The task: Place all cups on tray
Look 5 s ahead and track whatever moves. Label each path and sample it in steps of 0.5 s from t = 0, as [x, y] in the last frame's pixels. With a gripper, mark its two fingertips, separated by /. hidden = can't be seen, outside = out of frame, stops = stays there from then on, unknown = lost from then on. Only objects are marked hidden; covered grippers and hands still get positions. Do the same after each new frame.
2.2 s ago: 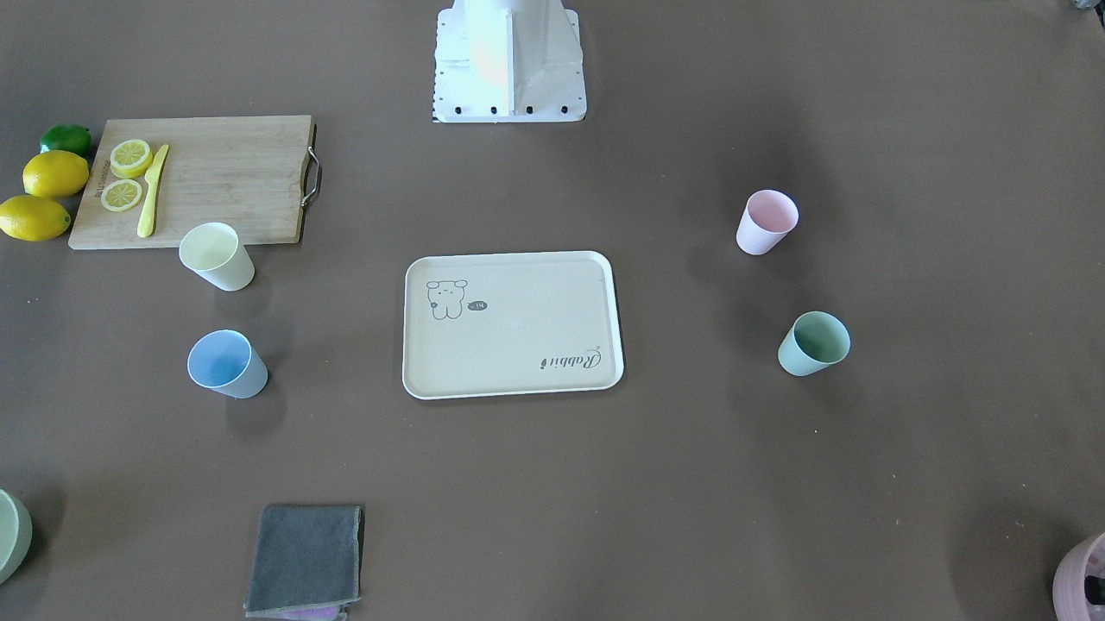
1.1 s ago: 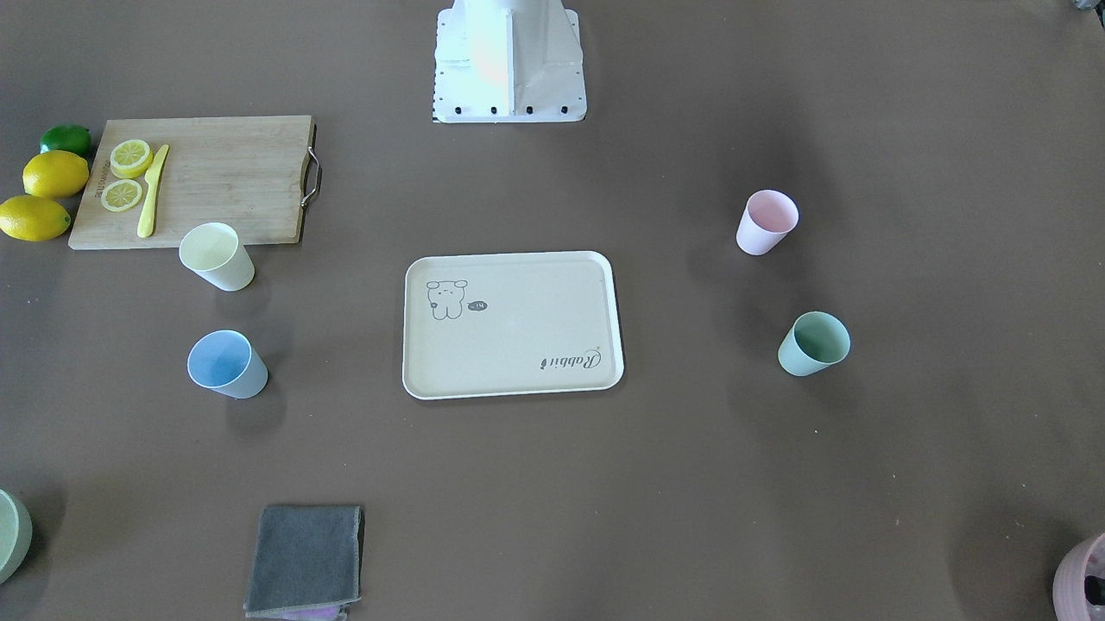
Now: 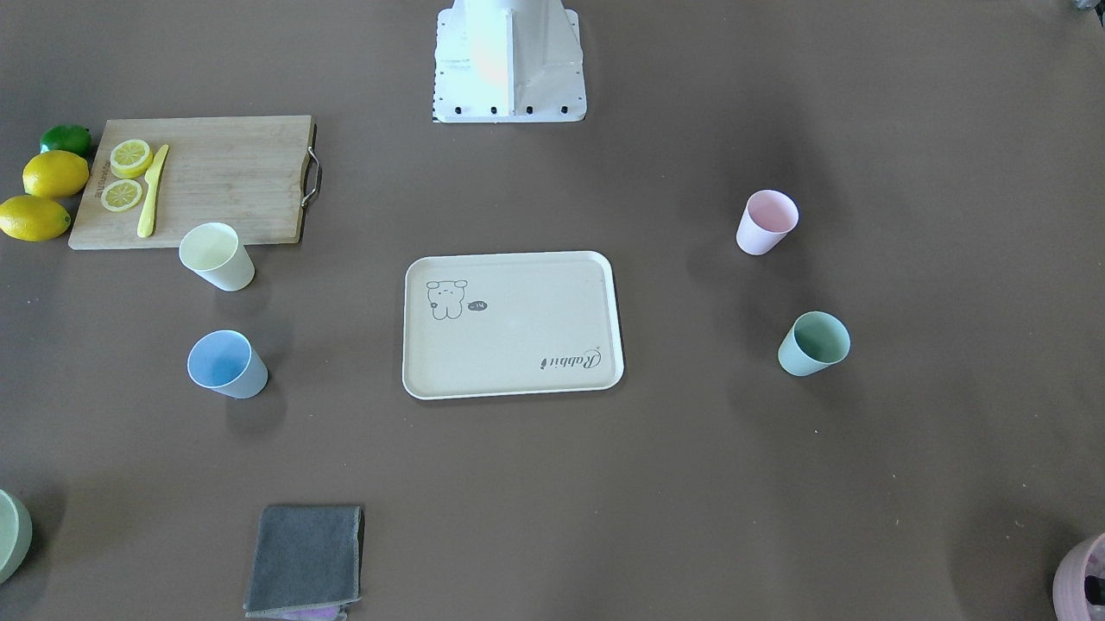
robot's left gripper: outside outside outside outside outside outside outside outside/[1083, 255] outside/[1062, 251] stops
robot's right gripper: outside outside outside outside outside outside outside outside [120, 252]/[52, 257] [196, 252]/[134, 255] [217, 249]/[157, 251]

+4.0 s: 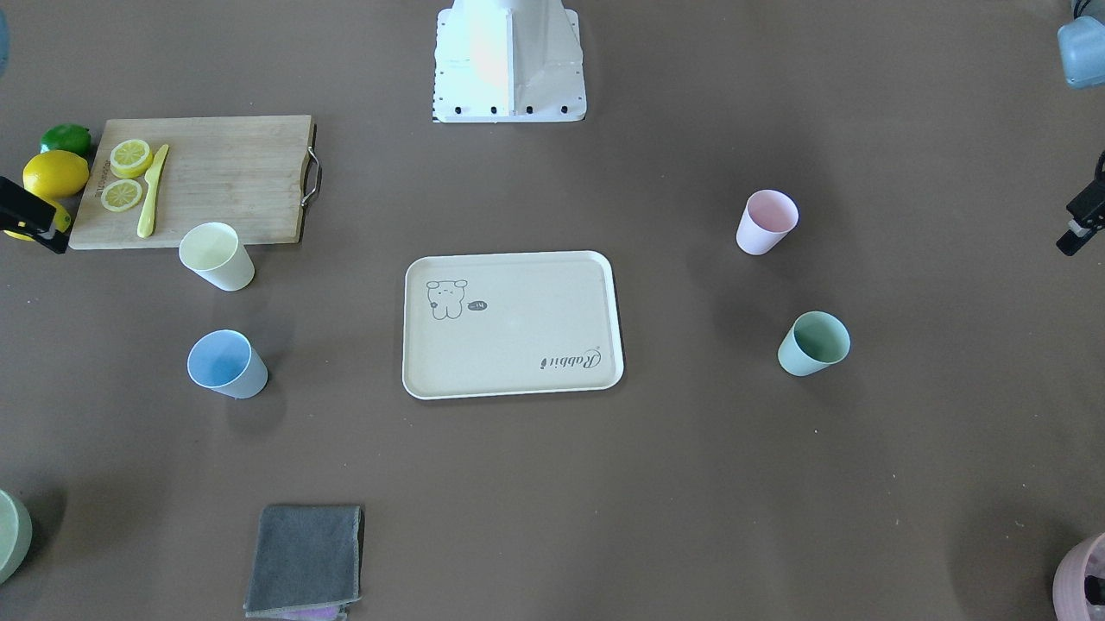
pale yellow cup: [216, 255] [216, 255] [216, 255] [216, 255] [227, 248] [290, 240] [359, 240] [421, 252] [431, 262] [442, 275] [446, 284]
robot's left gripper: outside/[1061, 251] outside/[1060, 249] outside/[1060, 245] outside/[1060, 244] outside/[1056, 237] [1074, 245]/[1013, 239] [946, 234]/[888, 230] [889, 221]/[832, 215] [871, 219]/[814, 213] [847, 213]/[791, 207] [844, 208]/[788, 202]
robot's right gripper: [127, 252]/[61, 257] [200, 252]/[138, 254] [217, 250]/[157, 252] [205, 260]/[173, 261] [204, 252]/[202, 252] [251, 242]/[249, 242] [347, 239]/[345, 239] [399, 251]/[397, 251] [420, 269]/[417, 269] [420, 280]/[418, 280] [430, 289]/[424, 289]

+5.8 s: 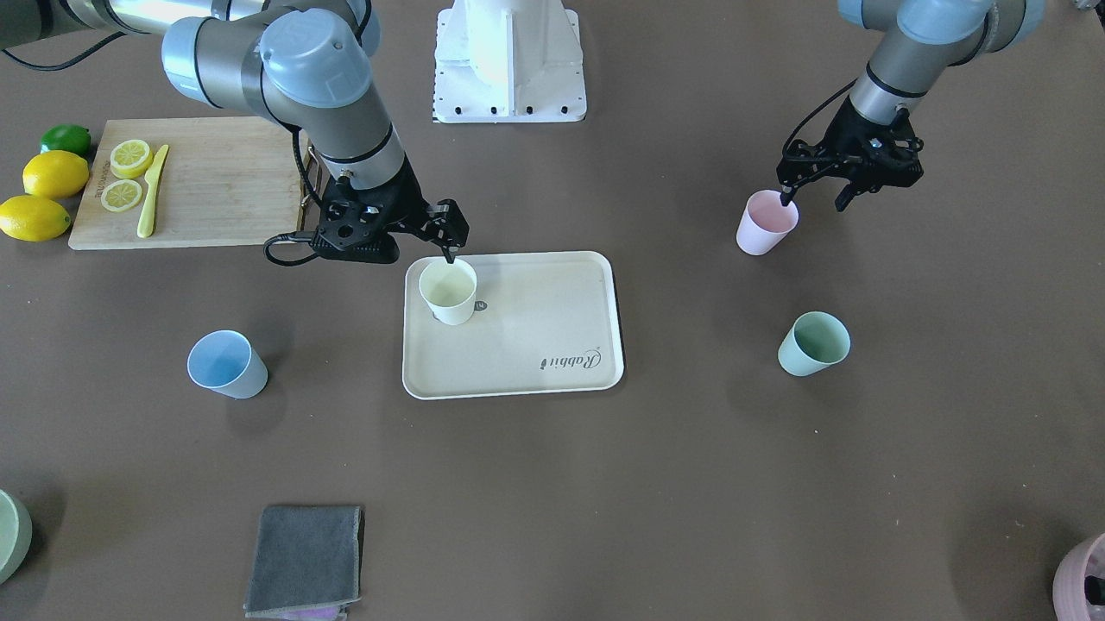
pink cup: [767, 221] [767, 221] [762, 214] [747, 211] [695, 222] [632, 233] [594, 239] [588, 240] [579, 245] [572, 250] [570, 255]
robot's left gripper: [840, 208]/[786, 202] [814, 224]/[768, 218] [788, 226]/[774, 224] [781, 216]/[779, 216] [721, 228]/[719, 228] [632, 242]/[631, 242] [620, 243]/[618, 243] [615, 241]/[613, 241] [605, 245]/[604, 245] [596, 255]/[594, 255] [594, 264]/[590, 264]
robot's right gripper: [449, 258]/[385, 254] [415, 255]/[350, 248] [352, 270]/[284, 264] [258, 289]/[182, 287] [200, 321]/[120, 325] [195, 373]/[120, 379] [223, 366]/[152, 372] [235, 358]/[167, 364] [237, 357]/[169, 363] [234, 360]/[177, 364] [220, 366]/[215, 367]

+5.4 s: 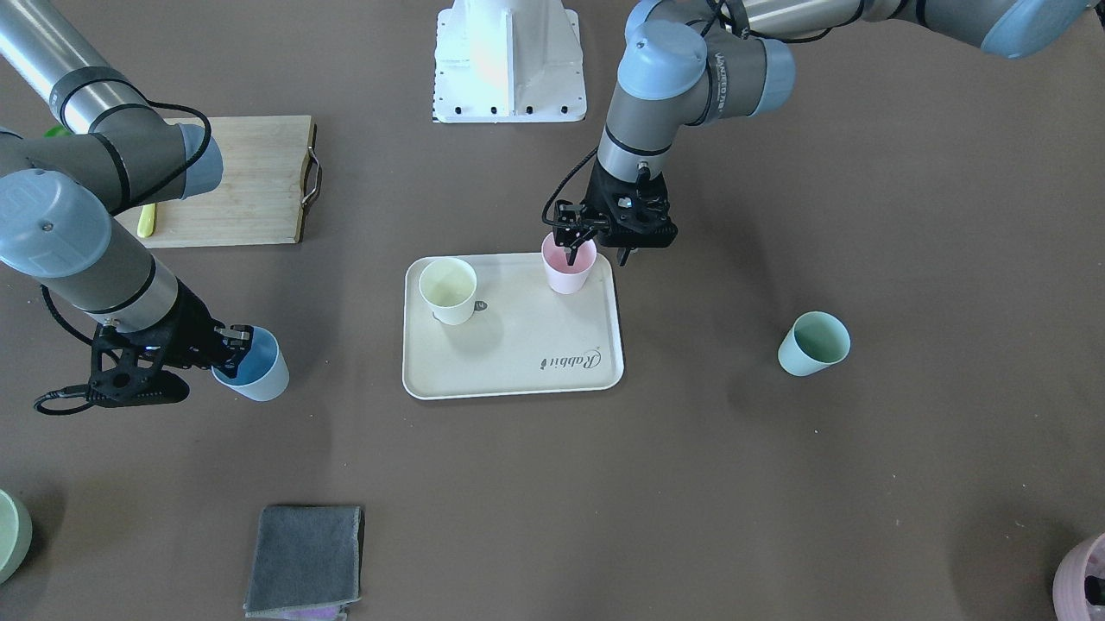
blue cup: [250, 364] [311, 359] [386, 355] [432, 348] [449, 344] stops
green cup: [813, 343] [813, 343] [813, 343] [813, 343] [813, 343] [813, 343] [813, 343] [813, 343] [810, 343] [789, 342] [690, 326]
robot's left gripper: [619, 263]/[575, 263] [681, 274]/[619, 270] [774, 289]/[709, 280] [846, 302]/[778, 291] [882, 321]/[813, 311] [912, 342]/[844, 331] [911, 361]/[846, 350] [883, 358]/[822, 348] [841, 353]/[820, 350] [817, 350]/[815, 349] [704, 324]/[702, 324]
robot's right gripper: [233, 371]/[230, 371] [266, 362]/[263, 362] [365, 361]/[363, 361] [418, 356]/[416, 356] [444, 345]/[426, 345] [475, 345]/[411, 343] [458, 356]/[391, 352] [430, 347]/[359, 341] [356, 340]/[282, 336] [281, 339]/[206, 336] [169, 334]/[90, 337]

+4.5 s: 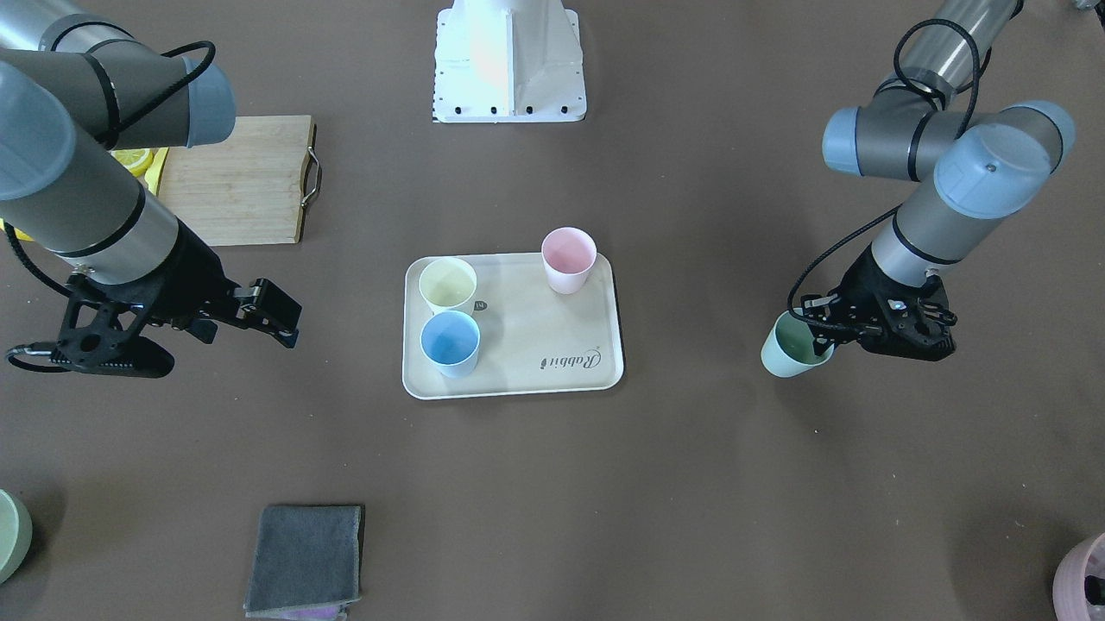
green cup: [798, 343] [700, 327] [598, 322] [574, 326] stops
robot's left gripper: [822, 351]/[820, 350] [718, 328]/[716, 327] [610, 316]/[608, 316] [602, 338]/[600, 338] [611, 334]/[584, 333] [735, 305]/[664, 296] [969, 309]/[891, 307] outside/[1075, 301] outside outside outside
robot's right gripper: [291, 340]/[216, 336] [179, 334]/[100, 336] [106, 333]/[24, 339] [81, 331]/outside [58, 324]/outside outside outside outside outside outside outside

